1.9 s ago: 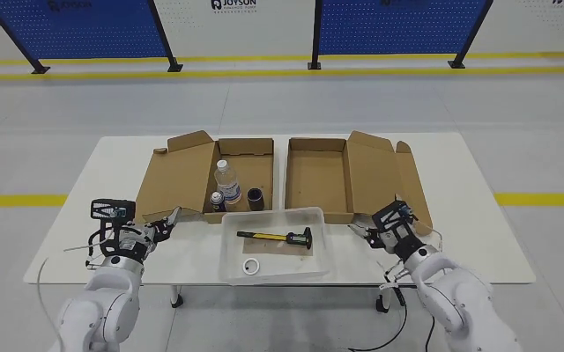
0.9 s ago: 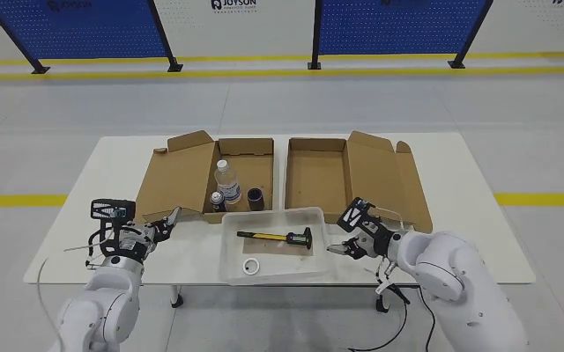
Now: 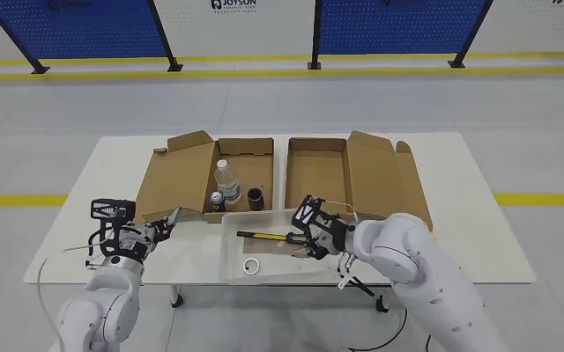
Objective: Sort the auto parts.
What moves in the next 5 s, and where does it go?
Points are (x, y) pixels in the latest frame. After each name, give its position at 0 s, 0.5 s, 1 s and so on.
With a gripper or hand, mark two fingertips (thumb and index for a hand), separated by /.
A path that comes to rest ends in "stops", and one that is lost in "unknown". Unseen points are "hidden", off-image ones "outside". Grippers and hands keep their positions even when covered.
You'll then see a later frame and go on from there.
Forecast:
white tape roll: (251, 266) (251, 266) (251, 266) (251, 266) (251, 266) (251, 266) (251, 266) (251, 265) (248, 259) (245, 253) (250, 238)
robot's right gripper: (295, 251)/(325, 209) (266, 259)/(297, 219) (268, 260)/(296, 220) (261, 262)/(291, 224) (251, 262)/(280, 236) (253, 260)/(270, 245) (254, 264)/(268, 250) (254, 264)/(267, 252) (259, 261)/(261, 259) (251, 247)/(254, 245) (258, 234)/(261, 232)

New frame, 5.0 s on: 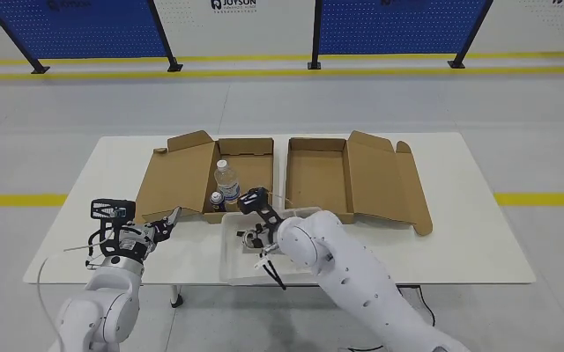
white tape roll: (250, 238) (268, 235) (288, 194) (323, 180) (331, 185) (325, 188) (329, 186) (333, 191) (336, 200) (337, 203) hidden
human hand: outside outside outside (546, 230)/(553, 242) (560, 229)/(559, 240) outside outside outside outside outside outside
robot's right gripper: (258, 234)/(261, 232) (274, 231)/(277, 230) (292, 189)/(295, 188) (330, 177)/(333, 177) (339, 184)/(342, 183) (333, 186)/(336, 186) (334, 180)/(337, 180) (341, 192)/(343, 191) (334, 195)/(348, 194) (317, 179)/(340, 173) (289, 221)/(325, 187)

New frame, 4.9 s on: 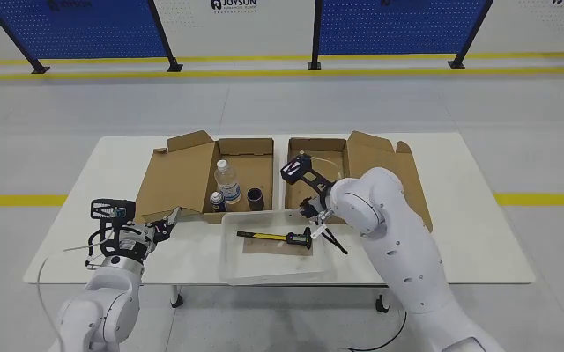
robot's right gripper: (292, 212)/(329, 183) (282, 249)/(308, 211) (290, 253)/(311, 223) (289, 251)/(306, 225) (283, 260)/(300, 231) (284, 251)/(300, 227) (281, 255)/(296, 232) (284, 250)/(297, 229) (287, 250)/(297, 232) (287, 245)/(291, 238) (282, 241)/(287, 234)

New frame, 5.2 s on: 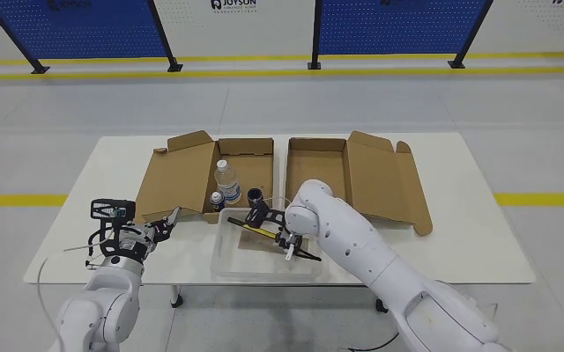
black and yellow caliper: (267, 233) (264, 225) (261, 210) (271, 181) (312, 158) (321, 160) (315, 176) (312, 183) (311, 188) stops
robot's right gripper: (283, 241)/(288, 233) (282, 239)/(288, 231) (274, 227)/(280, 221) (279, 199)/(285, 195) (320, 161)/(327, 163) (317, 171)/(324, 174) (313, 189)/(320, 192) (310, 191)/(323, 195) (298, 174)/(322, 183) (305, 144)/(335, 158) (323, 159)/(357, 171)

